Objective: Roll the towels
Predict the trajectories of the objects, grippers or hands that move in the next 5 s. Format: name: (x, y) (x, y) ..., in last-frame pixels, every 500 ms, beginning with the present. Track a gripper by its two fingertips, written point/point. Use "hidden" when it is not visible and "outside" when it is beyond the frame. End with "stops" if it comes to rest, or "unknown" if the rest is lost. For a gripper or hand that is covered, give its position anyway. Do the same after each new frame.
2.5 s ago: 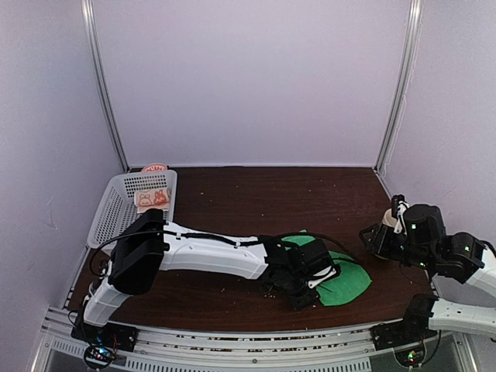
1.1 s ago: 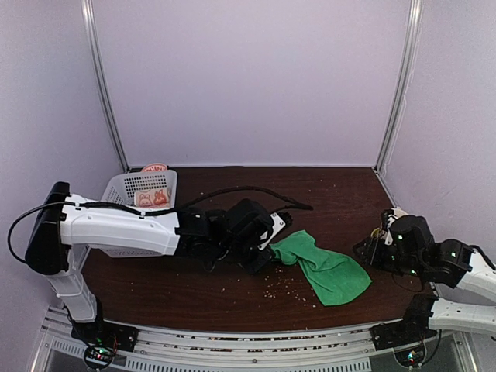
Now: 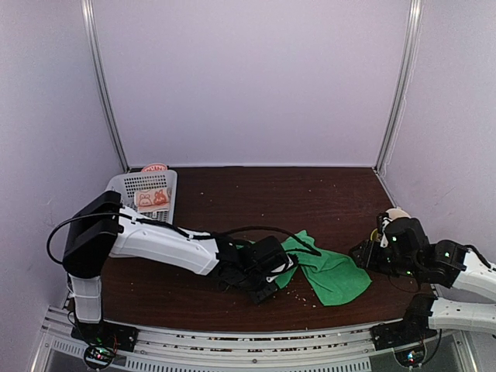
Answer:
green towel: (318, 268) (300, 267) (255, 263) (226, 255) (259, 153) (263, 259) (254, 264) (249, 263) (239, 246) (257, 222) (257, 261)
left gripper: (278, 290)/(274, 284) (273, 266)/(268, 261) (263, 210)/(259, 207) (254, 152)/(250, 150) (220, 26)/(220, 32) (222, 222)/(219, 219) (190, 242)/(188, 238) (179, 240)/(176, 236) (160, 221)/(157, 216) (165, 198)/(162, 194) (188, 238)/(186, 235)
right gripper: (350, 251)/(357, 265) (349, 244)/(358, 259) (344, 236)/(357, 253) (336, 229)/(352, 248) (373, 184)/(389, 211) (328, 242)/(343, 259) (303, 254)/(313, 267) (296, 258)/(302, 266) (310, 222)/(314, 228) (333, 207)/(337, 212) (333, 258)/(338, 266)

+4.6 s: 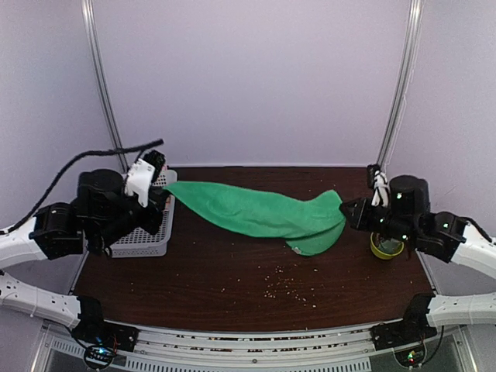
green towel: (265, 215) (252, 261) (233, 258) (233, 264) (236, 271) (236, 271) (240, 266) (254, 250) (278, 222) (291, 237) (286, 242)
left gripper: (169, 192)/(167, 188) (184, 232)/(182, 228) (172, 207)/(170, 203) (171, 225)/(169, 221) (175, 250)/(173, 246) (170, 253)/(168, 249) (168, 252)/(166, 248) (163, 246)/(161, 242) (163, 235)/(161, 231) (164, 231)/(162, 226) (172, 235)/(169, 231)
right gripper: (340, 206)/(343, 212) (331, 261)/(336, 269) (323, 272)/(328, 282) (301, 253)/(309, 262) (269, 238)/(277, 247) (273, 253)/(280, 262) (294, 245)/(301, 253) (312, 205)/(316, 211) (352, 167)/(355, 172) (367, 181)/(369, 185) (363, 187)/(365, 192)

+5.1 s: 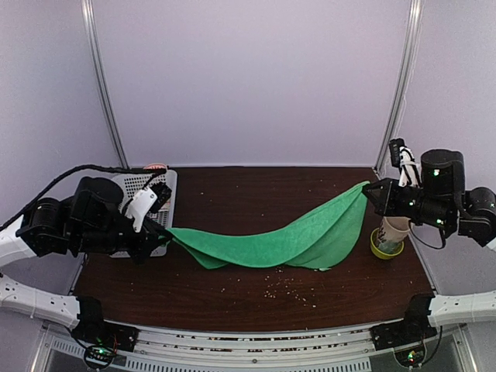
green towel: (284, 242) (284, 242) (283, 241) (283, 240) (283, 240) (283, 240) (283, 240) (276, 226) (286, 211) (275, 210) (272, 219)
left gripper: (173, 236)/(171, 232) (193, 229)/(191, 225) (212, 220)/(211, 215) (218, 213)/(217, 207) (217, 213)/(217, 207) (216, 214)/(215, 208) (213, 213)/(212, 207) (200, 199)/(198, 194) (187, 172)/(185, 167) (198, 175)/(197, 170) (204, 239)/(203, 234)
right gripper: (362, 188)/(364, 192) (337, 195)/(339, 199) (318, 189)/(330, 194) (316, 232)/(327, 238) (317, 267)/(323, 274) (318, 274)/(323, 280) (319, 273)/(323, 278) (350, 197)/(353, 201) (374, 155)/(377, 160) (355, 173)/(356, 179) (353, 221)/(353, 227)

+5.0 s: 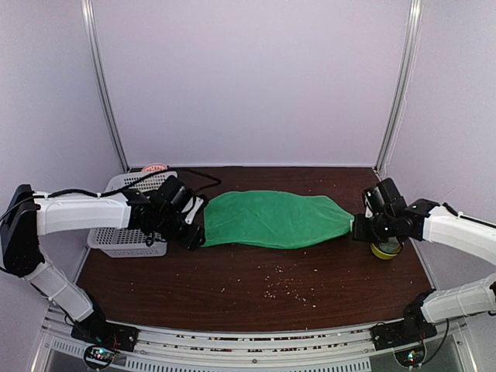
green towel: (271, 219) (276, 231) (276, 232) (276, 237) (275, 242) (275, 239) (275, 236) (277, 233) stops
left gripper: (205, 244)/(204, 239) (211, 257)/(212, 252) (209, 257)/(215, 253) (205, 270)/(209, 266) (200, 280)/(202, 275) (195, 261)/(197, 255) (190, 241)/(191, 234) (190, 223)/(192, 219) (194, 215)/(199, 212) (196, 210)/(203, 207) (196, 202)/(207, 200)
right gripper: (353, 226)/(353, 231) (356, 230)/(356, 236) (357, 232)/(357, 237) (360, 237)/(361, 242) (362, 241)/(364, 246) (362, 239)/(364, 244) (363, 238)/(364, 243) (353, 222)/(354, 227) (341, 212)/(342, 217) (335, 205)/(340, 210) (333, 197)/(345, 203)

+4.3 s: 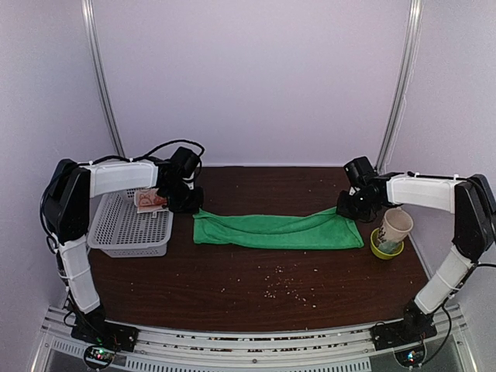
green towel: (279, 231) (279, 231) (279, 230) (279, 230) (279, 230) (279, 230) (279, 230) (279, 230) (279, 230) (272, 242) (258, 268)
left gripper: (196, 213)/(201, 210) (196, 205)/(205, 203) (195, 198)/(210, 197) (209, 218)/(223, 220) (219, 231)/(232, 234) (217, 234)/(230, 236) (253, 240)/(266, 232) (278, 248)/(294, 234) (281, 252)/(295, 240) (263, 264)/(273, 256) (239, 297)/(246, 292)
right gripper: (336, 209)/(338, 214) (334, 201)/(343, 206) (332, 192)/(348, 199) (315, 215)/(331, 218) (308, 240)/(321, 243) (310, 250)/(321, 255) (325, 236)/(332, 243) (342, 223)/(347, 233) (348, 219)/(354, 231) (346, 229)/(353, 241) (328, 258)/(335, 269)

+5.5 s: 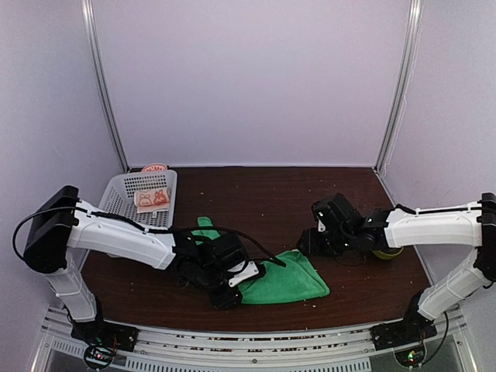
green towel: (257, 273) (257, 273) (257, 273) (257, 273) (259, 270) (268, 263) (272, 258) stops
left gripper: (235, 305)/(243, 299) (212, 298)/(226, 284) (195, 289)/(211, 270) (188, 279)/(204, 256) (185, 266)/(198, 243) (188, 233)/(198, 215) (195, 224)/(210, 218) (202, 217)/(215, 216) (199, 217)/(218, 214) (198, 218)/(219, 217) (204, 219)/(218, 220)
right gripper: (297, 246)/(305, 255) (290, 251)/(302, 257) (286, 256)/(299, 259) (289, 259)/(299, 261) (305, 249)/(310, 251) (343, 225)/(345, 229) (357, 225)/(358, 229) (362, 226)/(363, 230) stops

